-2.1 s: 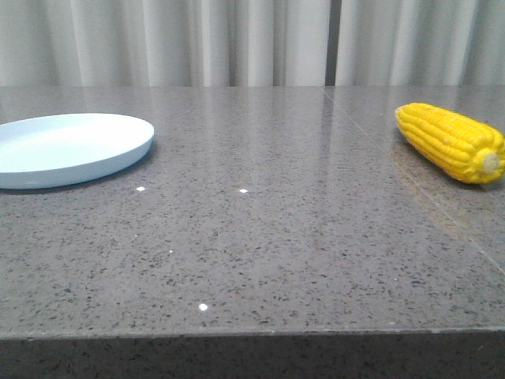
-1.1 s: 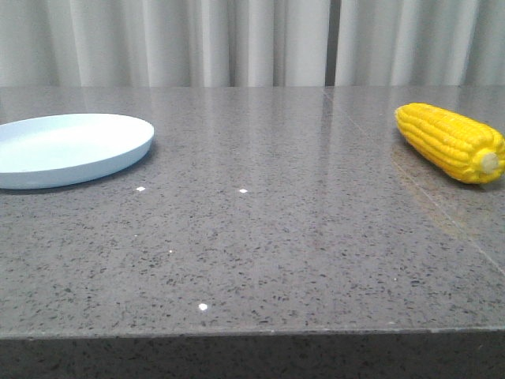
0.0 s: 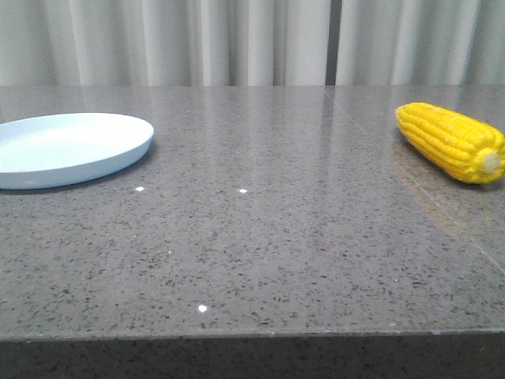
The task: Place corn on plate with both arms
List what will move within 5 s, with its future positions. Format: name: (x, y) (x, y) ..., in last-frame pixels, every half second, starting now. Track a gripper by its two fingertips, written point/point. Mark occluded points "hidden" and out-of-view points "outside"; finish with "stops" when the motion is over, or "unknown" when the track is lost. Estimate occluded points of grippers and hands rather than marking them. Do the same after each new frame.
light blue plate: (60, 150) (60, 150) (60, 150) (60, 150) (60, 150) (60, 150) (61, 150) (70, 158) (144, 140) (215, 121) (207, 153)
robot's left gripper: outside outside outside outside outside outside outside outside (58, 78)/(60, 77) (129, 117)/(130, 116) (124, 136)/(126, 135)

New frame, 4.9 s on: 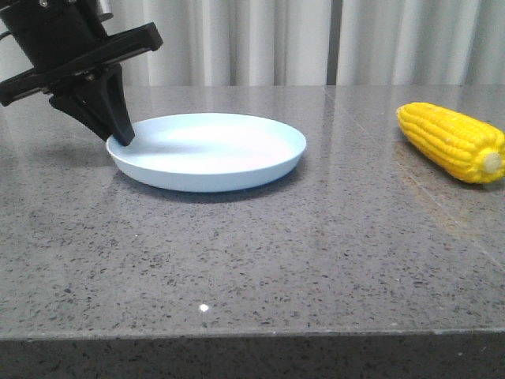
yellow corn cob: (452, 142) (452, 142) (452, 142) (452, 142) (452, 142) (452, 142) (452, 142) (452, 142) (452, 143) (453, 139) (441, 110)
robot's left gripper: (122, 133)/(123, 132) (103, 114)/(145, 99) outside outside outside outside stops
robot's right gripper: outside outside outside outside outside outside outside outside (423, 111)/(482, 123) (425, 141)/(464, 148) (424, 110)/(466, 116)

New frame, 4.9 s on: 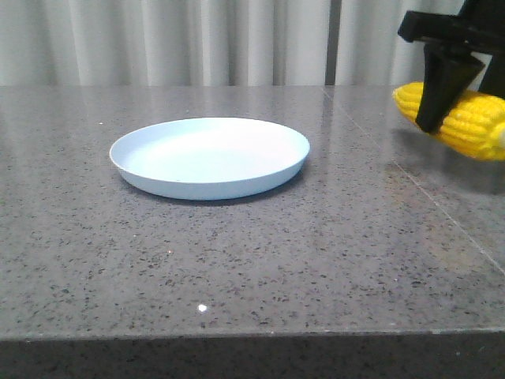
yellow corn cob: (457, 121) (353, 47) (241, 104) (233, 119) (227, 134) stops
robot's right gripper: (428, 122)/(469, 130) (307, 49)/(353, 55) (218, 104)/(261, 110) (209, 137)/(252, 142) (201, 109)/(260, 119) (262, 9)/(310, 20) outside outside outside outside outside

